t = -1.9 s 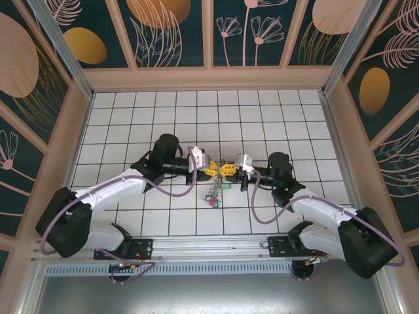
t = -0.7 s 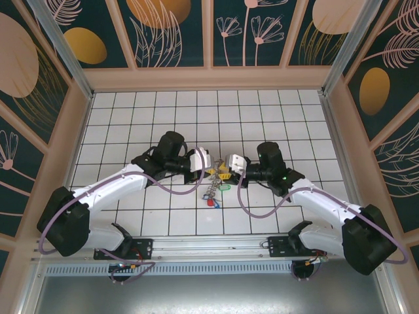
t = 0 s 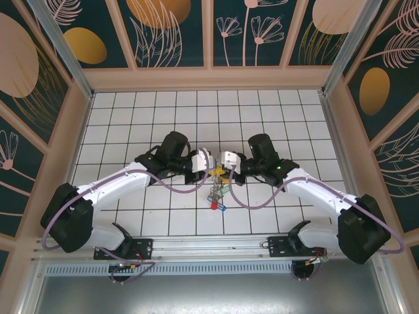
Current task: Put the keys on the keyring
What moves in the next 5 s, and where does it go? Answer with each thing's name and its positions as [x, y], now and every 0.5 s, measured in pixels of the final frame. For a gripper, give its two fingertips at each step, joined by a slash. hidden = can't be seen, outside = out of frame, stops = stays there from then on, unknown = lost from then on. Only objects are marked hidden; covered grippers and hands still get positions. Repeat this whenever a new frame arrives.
robot's left gripper: [214, 172]/[214, 172] [217, 168]/[217, 172] [220, 164]/[221, 169] [220, 164]/[221, 167] [221, 162]/[222, 167] [219, 165]/[219, 170] [221, 168]/[220, 172] [220, 166]/[220, 167] [215, 165]/[215, 165] stops
robot's right gripper: [216, 171]/[216, 171] [221, 170]/[221, 170] [222, 165]/[222, 165] [222, 164]/[222, 164] [221, 169]/[221, 169] [222, 168]/[222, 168] [221, 168]/[221, 168] [222, 166]/[222, 165] [223, 175]/[224, 168] [220, 169]/[221, 163] [219, 169]/[219, 168]

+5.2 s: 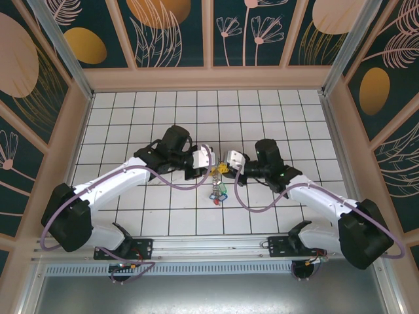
large metal keyring with tagged keys: [217, 179] [219, 179] [221, 179] [215, 169] [207, 158] [193, 145] [160, 132] [159, 139] [160, 140] [161, 141] [163, 141]
robot's left gripper: [214, 167]/[214, 168] [217, 166]/[217, 171] [220, 165]/[220, 169] [220, 167]/[220, 168] [213, 155]/[213, 156] [184, 126]/[184, 126] [147, 119]/[147, 119] [146, 127]/[146, 128] [150, 126]/[150, 126] stops
robot's right gripper: [219, 169]/[219, 169] [222, 169]/[222, 169] [222, 167]/[222, 167] [222, 167]/[223, 167] [225, 167]/[228, 159] [225, 139]/[230, 132] [212, 146]/[215, 146] [197, 159]/[202, 158] [200, 162]/[205, 161] stops

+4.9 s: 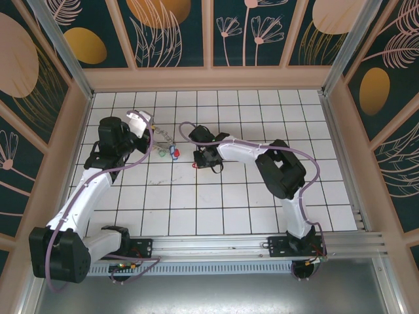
large metal keyring with tagged keys: [163, 141] [165, 143] [177, 149] [184, 155] [208, 170] [209, 169] [206, 168] [205, 167] [207, 166] stops
key with red tag: [199, 163] [200, 164] [209, 155] [226, 152] [227, 162] [222, 165] [226, 165] [232, 164] [220, 160] [211, 156] [211, 155]
robot's left gripper: [151, 127]/[152, 127] [152, 127]/[153, 128] [168, 135]/[168, 136] [181, 142]/[181, 143] [204, 156]/[204, 157] [210, 158]/[211, 158] [211, 156]/[211, 156] [201, 153]/[201, 153] [206, 156]/[206, 156] [207, 154]/[207, 154] [207, 151]/[208, 152]
robot's right gripper: [202, 163]/[205, 163] [204, 163]/[204, 163] [207, 152]/[207, 152] [235, 144]/[235, 144] [231, 159]/[231, 159] [222, 160]/[222, 160] [223, 158]/[223, 158] [232, 162]/[232, 162] [216, 151]/[216, 151] [210, 153]/[210, 153] [210, 149]/[210, 149]

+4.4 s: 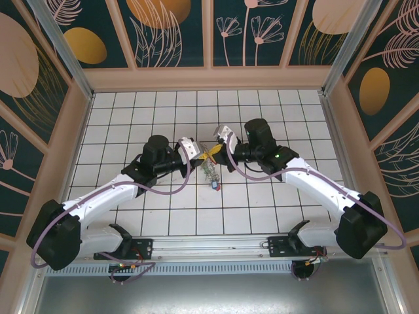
large metal keyring with tagged keys: [209, 166] [210, 165] [210, 164] [211, 163] [212, 163] [213, 162] [213, 159] [215, 161] [219, 163] stops
key with red tag: [211, 156] [211, 155] [212, 154] [212, 153] [214, 150] [216, 150] [218, 150] [219, 149] [222, 149] stops
robot's left gripper: [206, 154]/[207, 155] [207, 152]/[207, 152] [208, 150]/[208, 150] [208, 150]/[208, 150] [209, 151]/[209, 152] [209, 149]/[209, 149] [211, 147]/[211, 147] [214, 146]/[214, 147] [216, 146]/[216, 147] stops
robot's right gripper: [210, 154]/[210, 154] [210, 149]/[210, 149] [210, 148]/[210, 148] [212, 146]/[212, 146] [214, 144]/[214, 144] [215, 146]/[215, 146] [217, 144]/[219, 142] [222, 146]/[224, 141] [227, 147]/[229, 139] [221, 147]/[221, 146] [222, 152]/[222, 149]

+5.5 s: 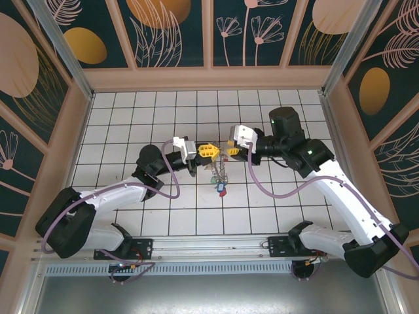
robot's left gripper: [219, 150]/[219, 151] [220, 152]/[220, 153] [221, 153]/[221, 154] [221, 147]/[223, 156] [221, 159]/[221, 160] [222, 158]/[222, 165] [222, 156]/[223, 161] [223, 154]/[223, 156] [224, 153]/[225, 157] [224, 154]/[224, 154] [227, 153]/[227, 153]
robot's right gripper: [228, 151]/[229, 145] [225, 155]/[226, 149] [226, 154]/[226, 154] [228, 157]/[228, 157] [226, 158]/[226, 158] [226, 158]/[226, 158] [227, 158]/[227, 158] [228, 157]/[228, 157] [228, 156]/[228, 156] [228, 155]/[228, 152] [230, 155]/[231, 153]

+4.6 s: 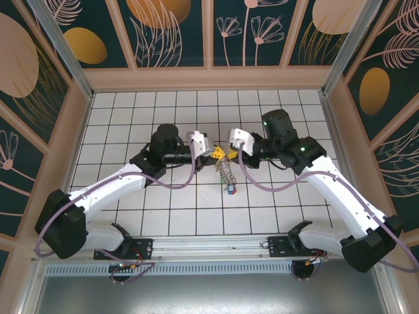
robot's right gripper: [229, 155]/[230, 151] [230, 155]/[230, 153] [230, 152]/[230, 152] [239, 151]/[243, 142] [232, 152]/[233, 145] [226, 153]/[227, 150] [232, 151]/[233, 145] [229, 155]/[230, 149] [230, 155]/[231, 150] [231, 157]/[232, 150] [232, 155]/[232, 155]

